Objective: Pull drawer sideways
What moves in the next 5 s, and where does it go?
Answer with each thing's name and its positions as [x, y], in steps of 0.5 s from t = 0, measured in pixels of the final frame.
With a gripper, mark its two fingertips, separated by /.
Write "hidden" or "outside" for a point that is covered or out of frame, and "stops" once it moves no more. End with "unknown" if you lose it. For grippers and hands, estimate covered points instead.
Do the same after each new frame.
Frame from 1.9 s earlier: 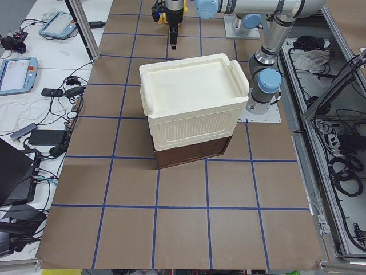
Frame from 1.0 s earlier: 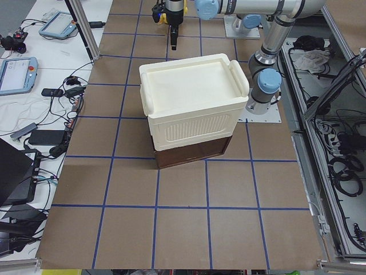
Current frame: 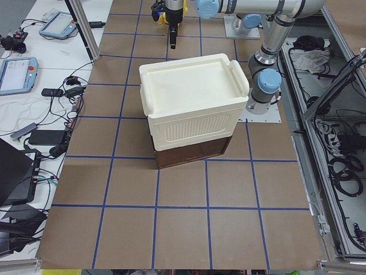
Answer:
black robot gripper: [173, 49]/[173, 46] [173, 49]/[173, 47] [170, 49]/[170, 47] [171, 53]/[171, 50] [172, 58]/[171, 54] [172, 64]/[172, 60] [170, 73]/[169, 68] [168, 80]/[168, 75] [167, 84]/[166, 80] [166, 88]/[166, 83] [166, 91]/[166, 86]

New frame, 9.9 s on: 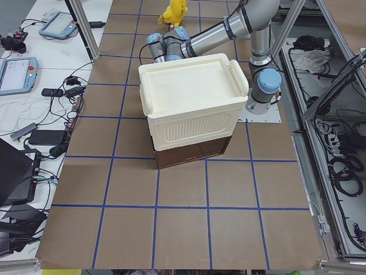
black robot gripper: [169, 93]/[169, 91] [169, 92]/[169, 90] [169, 92]/[169, 89] [169, 91]/[169, 88] [169, 89]/[169, 87] [169, 87]/[169, 85] [169, 86]/[169, 84] [169, 84]/[169, 82] [169, 83]/[169, 81] [169, 81]/[169, 79] [169, 80]/[169, 78]

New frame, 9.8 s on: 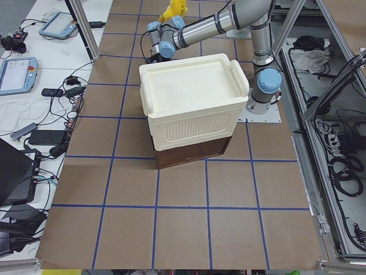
black robot gripper: [167, 82]/[166, 78] [167, 82]/[166, 78] [167, 82]/[166, 77] [166, 81]/[166, 77] [166, 81]/[166, 76] [166, 80]/[165, 75] [166, 79]/[165, 75] [166, 78]/[165, 74] [165, 77]/[165, 73] [166, 75]/[165, 71] [166, 73]/[165, 69]

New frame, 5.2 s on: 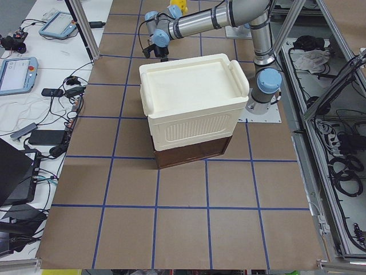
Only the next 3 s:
black robot gripper: [166, 72]/[165, 68] [167, 60]/[166, 56] [167, 49]/[166, 45] [167, 40]/[166, 37] [169, 42]/[168, 39] [171, 43]/[170, 40] [173, 45]/[172, 42]

